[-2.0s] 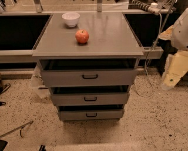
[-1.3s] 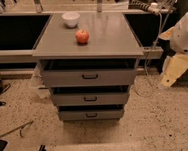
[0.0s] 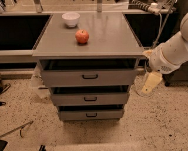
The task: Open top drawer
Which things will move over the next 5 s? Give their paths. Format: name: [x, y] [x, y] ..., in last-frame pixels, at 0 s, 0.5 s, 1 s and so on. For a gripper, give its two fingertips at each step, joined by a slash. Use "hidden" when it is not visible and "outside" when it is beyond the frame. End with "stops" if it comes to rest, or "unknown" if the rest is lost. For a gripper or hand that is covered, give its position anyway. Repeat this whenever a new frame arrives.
robot gripper with yellow fingers: [143, 53]/[143, 94] [134, 60]/[135, 98] [122, 68]/[124, 102] [117, 69]/[119, 102] [113, 67]/[114, 99] [111, 66]/[110, 96] [111, 66]/[109, 95] [108, 65]/[106, 94] [102, 65]/[103, 93] [99, 65]/[103, 92] [101, 68]/[107, 93]

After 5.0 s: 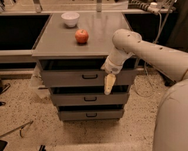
grey drawer with black handle: [89, 72] [89, 72] [89, 72] [89, 72] [89, 72] [89, 72] [89, 73] [89, 74] [89, 75] stops
robot gripper with yellow fingers: [101, 68]/[107, 93] [103, 69]/[109, 97] [103, 70]/[108, 97] [104, 68]/[109, 96] [105, 66]/[109, 96] [106, 68]/[110, 97] [108, 70]/[111, 98] [109, 71]/[112, 99] [109, 72]/[112, 99] [108, 72]/[111, 100] [108, 73]/[112, 101]

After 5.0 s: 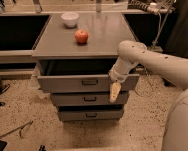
grey drawer with black handle: [89, 76] [89, 80] [89, 80] [90, 85] [90, 86] [90, 87] [90, 88] [90, 91] [90, 94] [90, 96] [90, 100]
robot gripper with yellow fingers: [108, 73]/[112, 101] [109, 79]/[113, 107] [110, 79]/[114, 109] [114, 86]/[117, 118] [116, 89]/[118, 122] [116, 90]/[119, 124] [116, 92]/[119, 126] [117, 96]/[121, 132] [118, 101]/[123, 138] [122, 106]/[127, 146] [126, 112]/[132, 150]

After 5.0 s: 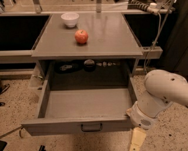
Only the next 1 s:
grey drawer with black handle: [90, 100] [90, 106] [90, 106]
robot gripper with yellow fingers: [126, 112]/[132, 150] [130, 120]/[137, 150] [129, 121]/[137, 150]

